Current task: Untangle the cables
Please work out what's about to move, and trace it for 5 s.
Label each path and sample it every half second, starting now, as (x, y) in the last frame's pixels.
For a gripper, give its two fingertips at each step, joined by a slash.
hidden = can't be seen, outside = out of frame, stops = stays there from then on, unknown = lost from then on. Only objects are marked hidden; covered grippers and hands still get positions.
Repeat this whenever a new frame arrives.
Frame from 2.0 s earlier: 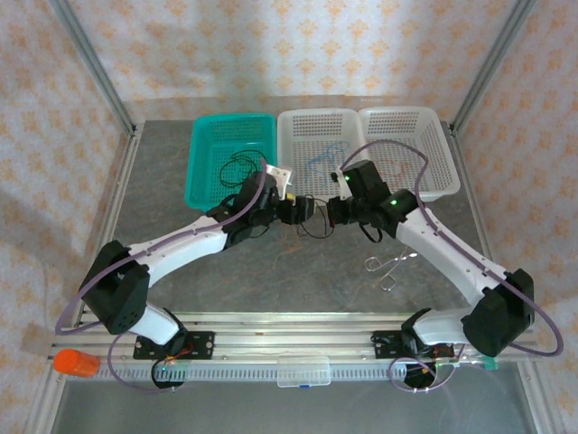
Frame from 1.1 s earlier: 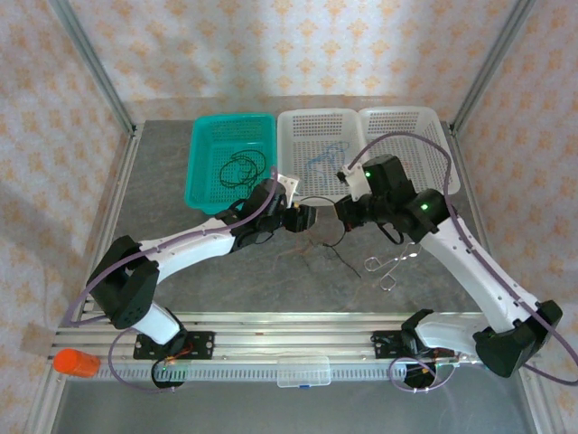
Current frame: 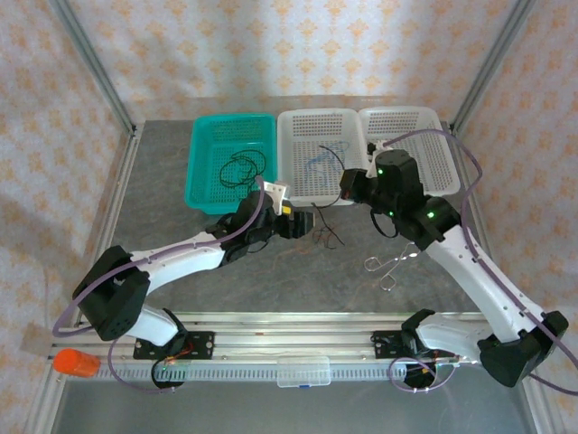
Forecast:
long black cable: (332, 193) (322, 188) (327, 190) (323, 195) (314, 198) (311, 193) (312, 193) (307, 184) (290, 162) (268, 146) (252, 138)
short black cable: (324, 237) (311, 237) (315, 234) (316, 239) (319, 240) (314, 236) (311, 237) (313, 238) (316, 241) stops
thin blue cable: (325, 240) (312, 240) (317, 237) (317, 243) (320, 244) (316, 240) (313, 240) (314, 241) (319, 245) (319, 254) (319, 253)
robot's left gripper: (291, 210)/(312, 215) (293, 201)/(316, 207) (303, 188)/(324, 198) (317, 197)/(317, 197) (310, 186)/(310, 186) (306, 179)/(306, 180) (307, 178)/(307, 178) (308, 176)/(308, 176) (282, 138)/(282, 138) (251, 122)/(252, 122) (227, 123)/(227, 122)
robot's right gripper: (344, 176)/(344, 176) (342, 170)/(342, 170) (342, 172)/(342, 172) (345, 171)/(345, 172) (383, 180)/(404, 189) (342, 208)/(360, 209) (319, 220)/(330, 218) (308, 226)/(317, 224) (314, 231)/(321, 230) (316, 215)/(333, 212) (330, 176)/(361, 177)

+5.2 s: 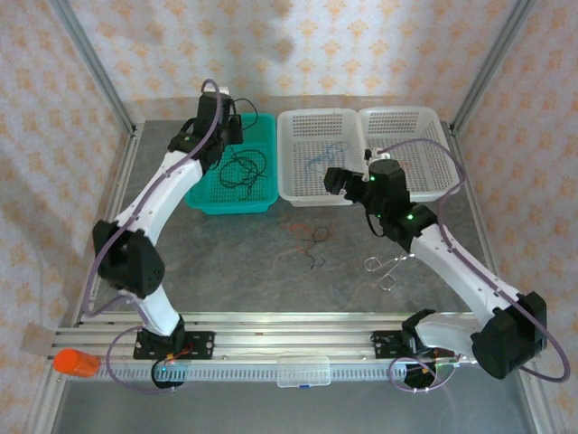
long black cable: (246, 136) (249, 150) (249, 161) (244, 169) stops
short black cable: (315, 244) (315, 244) (315, 244) (315, 244) (315, 244) (315, 244) (315, 244) (315, 239) (316, 225) (316, 212) (315, 206)
thin blue cable: (319, 252) (319, 252) (319, 252) (319, 252) (319, 252) (319, 252) (319, 252) (319, 247) (320, 233) (320, 220) (321, 214)
robot's left gripper: (226, 123)/(226, 123) (228, 143)/(229, 143) (215, 151)/(240, 154) (222, 145)/(253, 146) (255, 163)/(281, 163) (276, 176)/(300, 180) (278, 175)/(301, 180) (279, 169)/(302, 173) (283, 170)/(304, 175) (304, 188)/(317, 196) (309, 191)/(318, 198)
robot's right gripper: (331, 172)/(362, 178) (333, 176)/(363, 182) (335, 180)/(363, 186) (330, 210)/(350, 214) (324, 231)/(339, 233) (324, 234)/(334, 235) (325, 236)/(330, 237) (327, 226)/(327, 226) (329, 202)/(329, 202) (329, 191)/(329, 191) (325, 194)/(325, 194)

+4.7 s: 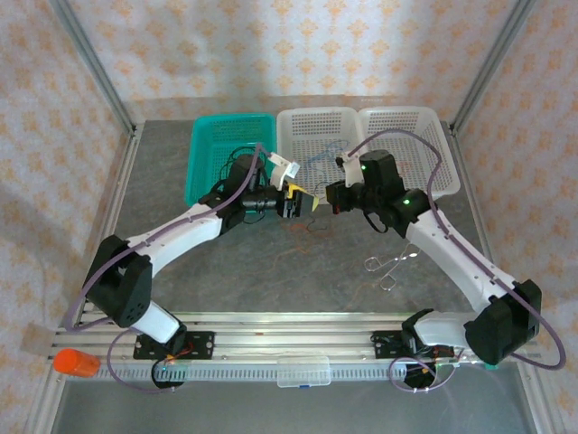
short black cable: (316, 206) (314, 205) (313, 205) (306, 202) (275, 191) (245, 179) (231, 175) (229, 173) (229, 173) (229, 173) hidden
thin blue cable: (321, 214) (321, 214) (321, 214) (320, 212) (316, 205) (312, 197) (309, 207) hidden hidden hidden hidden
robot's left gripper: (306, 193)/(318, 200) (312, 194)/(317, 198) (315, 195)/(316, 196) (316, 191)/(316, 191) (276, 153)/(277, 153) (234, 149)/(234, 149) (229, 152)/(230, 152) (221, 154)/(232, 150) (214, 147)/(231, 142) (211, 161)/(228, 156) (211, 161)/(228, 156)
robot's right gripper: (327, 191)/(327, 191) (324, 195)/(325, 195) (323, 196)/(323, 196) (319, 195)/(329, 191) (316, 170)/(343, 168) (310, 176)/(341, 176) (297, 194)/(327, 194) (300, 220)/(327, 218) (303, 236)/(319, 233) (293, 243)/(302, 240) (295, 246)/(302, 243)

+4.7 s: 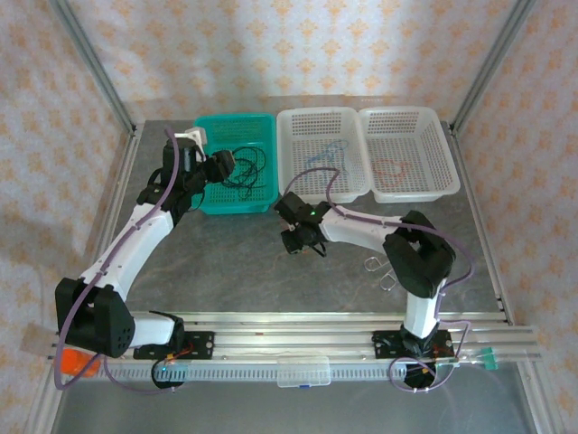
thin orange cable: (300, 234) (301, 218) (302, 201) (308, 182) (334, 151) (361, 120) (386, 103) (407, 124) (401, 164) (398, 169) (394, 175)
robot's left gripper: (211, 161)/(228, 156) (211, 161)/(228, 156) (219, 157)/(237, 153) (251, 160)/(269, 161) (265, 162)/(284, 165) (283, 156)/(307, 156) (308, 159)/(333, 159) (339, 157)/(364, 159) (343, 164)/(368, 166) (328, 162)/(354, 165) (244, 141)/(277, 136)
robot's right gripper: (292, 245)/(300, 241) (297, 247)/(301, 244) (294, 221)/(294, 221) (307, 188)/(307, 188) (313, 158)/(314, 158) (348, 124)/(348, 124) (383, 108)/(383, 108) (407, 124)/(407, 124) (400, 156)/(402, 157) (394, 153)/(414, 164) (368, 145)/(393, 153)

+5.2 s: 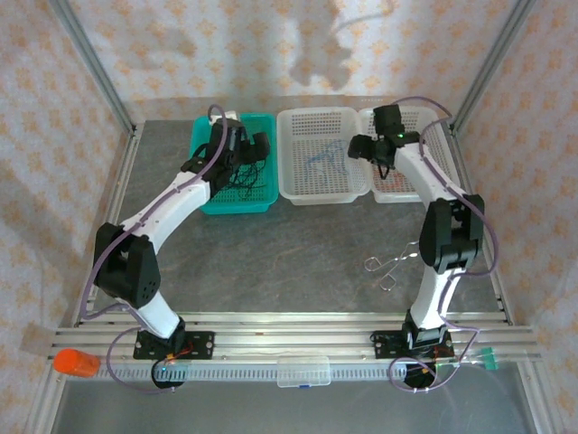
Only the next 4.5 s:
robot's left gripper: (229, 147)/(261, 140) (253, 163)/(278, 157) (264, 164)/(283, 161) (262, 162)/(273, 161) (246, 158)/(272, 154) (194, 180)/(227, 173) (152, 208)/(186, 196) (148, 218)/(180, 205) (158, 208)/(191, 200) (155, 204)/(187, 194)
robot's right gripper: (356, 151)/(381, 157) (358, 163)/(380, 167) (354, 165)/(369, 168) (344, 167)/(358, 170) (343, 149)/(370, 154) (371, 167)/(402, 177) (385, 191)/(415, 203) (397, 185)/(428, 196) (398, 200)/(429, 209) (399, 203)/(429, 212)

